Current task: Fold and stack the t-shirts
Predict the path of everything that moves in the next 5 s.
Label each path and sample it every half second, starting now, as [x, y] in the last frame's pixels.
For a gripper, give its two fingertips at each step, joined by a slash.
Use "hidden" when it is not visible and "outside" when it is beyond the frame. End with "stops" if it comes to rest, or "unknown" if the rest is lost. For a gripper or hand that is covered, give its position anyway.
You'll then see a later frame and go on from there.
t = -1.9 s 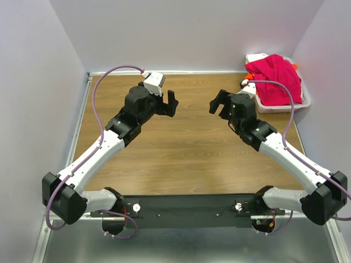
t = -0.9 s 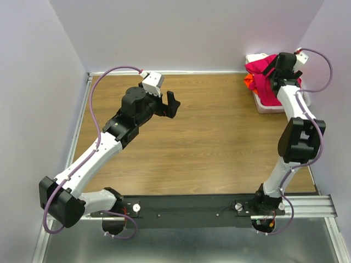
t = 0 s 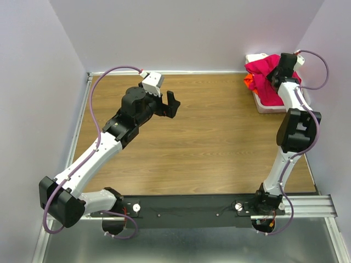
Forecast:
red t-shirt: [275, 79] [273, 78] [243, 85] [202, 98] [194, 115] [201, 118] stops
robot's left gripper: [162, 96]/[179, 102] [162, 96]/[179, 102] [159, 95]/[176, 100] [144, 90]/[163, 91] [144, 100]/[162, 100] [146, 117]/[160, 114] [146, 125]/[158, 121] [149, 125]/[161, 121] [157, 136]/[167, 133] [150, 134]/[160, 130] [149, 134]/[159, 130]
robot's right gripper: [271, 77]/[271, 77] [276, 64]/[276, 64] [233, 42]/[233, 42] [204, 46]/[204, 46] [229, 93]/[239, 98] [189, 120]/[198, 120] [172, 128]/[181, 126] [180, 126]/[181, 125] [184, 111]/[184, 111] [174, 125]/[178, 124] [169, 123]/[176, 120]

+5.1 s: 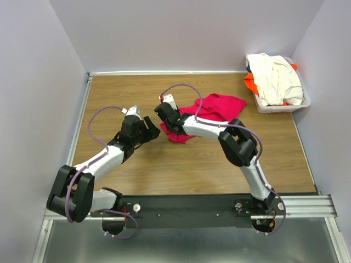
red t-shirt: [203, 117] [203, 117] [202, 116] [200, 116] [200, 116] [200, 116] [201, 117] [202, 118] [206, 115] [204, 110] [183, 108]
robot's left gripper: [149, 134]/[159, 130] [151, 136]/[160, 133] [161, 142]/[170, 140] [168, 137]/[175, 135] [168, 140]/[176, 138] [168, 137]/[175, 135] [169, 141]/[176, 139] [164, 139]/[173, 137] [173, 136]/[173, 136] [152, 99]/[152, 99] [128, 68]/[128, 68]
robot's right gripper: [171, 123]/[177, 121] [176, 119]/[176, 119] [201, 101]/[201, 101] [227, 99]/[227, 99] [232, 97]/[232, 97] [233, 96]/[233, 96] [235, 95]/[235, 95] [236, 98]/[236, 98] [238, 91]/[238, 91] [268, 68]/[268, 68] [243, 39]/[243, 39]

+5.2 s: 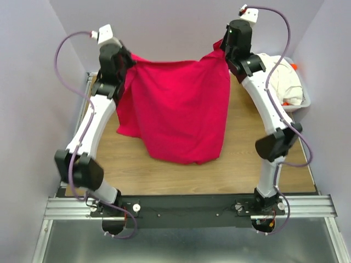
red t-shirt: [177, 107] [175, 98] [174, 92] [174, 103] [173, 111] [173, 111] [173, 111] [172, 112] stops
robot's left gripper: [128, 49]/[128, 49] [106, 9]/[106, 9] [132, 123]/[138, 121] [120, 128]/[126, 124] [119, 145]/[125, 139] [118, 153]/[123, 146] [117, 154]/[120, 150] [114, 149]/[114, 149] [104, 140]/[104, 140] stops
robot's right gripper: [228, 36]/[228, 36] [263, 11]/[263, 11] [236, 127]/[243, 131] [226, 123]/[236, 128] [229, 126]/[239, 130] [231, 133]/[240, 137] [230, 133]/[240, 137] [231, 134]/[242, 139] [226, 144]/[234, 147] [222, 154]/[229, 158] [228, 158]/[234, 161]

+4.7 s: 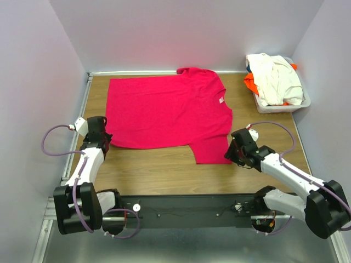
red t-shirt: [171, 113] [171, 113] [171, 113] [171, 114] [171, 114] [171, 113] [171, 111] [170, 108] stops
robot's left gripper: [104, 138]/[104, 138] [105, 138]/[105, 138] [105, 138]/[105, 138] [105, 138]/[105, 138] [102, 137]/[102, 137] [107, 127]/[107, 127] [108, 123]/[108, 123] [106, 123]/[106, 123] [104, 123]/[104, 123] [104, 121]/[104, 121] [102, 119]/[102, 119]
robot's right gripper: [226, 155]/[233, 159] [228, 159]/[232, 161] [230, 157]/[230, 157] [233, 153]/[233, 153] [234, 152]/[234, 152] [221, 126]/[221, 126] [214, 108]/[214, 108] [214, 96]/[214, 96] [213, 88]/[213, 88] [213, 88]/[213, 88] [218, 90]/[218, 90]

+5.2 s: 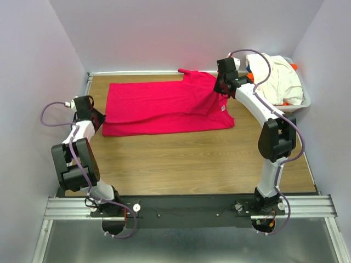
robot's left gripper: [103, 119]/[103, 119] [104, 120]/[104, 120] [105, 120]/[105, 120] [104, 119]/[104, 119] [104, 118]/[104, 118] [100, 119]/[106, 112] [101, 119]/[106, 113] [112, 129]/[116, 124] stops
robot's right gripper: [218, 90]/[218, 90] [220, 91]/[220, 91] [221, 91]/[221, 91] [223, 92]/[223, 92] [223, 92]/[223, 92] [219, 85]/[219, 85] [212, 87]/[219, 89] [207, 110]/[214, 112] [200, 112]/[206, 113] [200, 104]/[200, 104] [189, 96]/[189, 96]

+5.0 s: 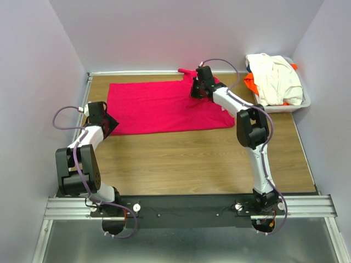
robot's left gripper: [112, 128]/[116, 124] [112, 128]/[117, 124] [110, 126]/[115, 121] [110, 125]/[115, 120] [110, 126]/[115, 121] [110, 126]/[115, 121] [110, 127]/[115, 122] [110, 128]/[115, 123] [105, 130]/[110, 125] [104, 136]/[109, 131] [104, 136]/[106, 134]
robot's right gripper: [190, 96]/[190, 96] [179, 98]/[187, 97] [196, 84]/[204, 85] [203, 90]/[207, 91] [201, 92]/[206, 92] [203, 92]/[204, 92] [204, 91]/[204, 91] [208, 88]/[208, 88] [208, 89]/[218, 91] [214, 110]/[223, 114] [217, 117]/[226, 121]

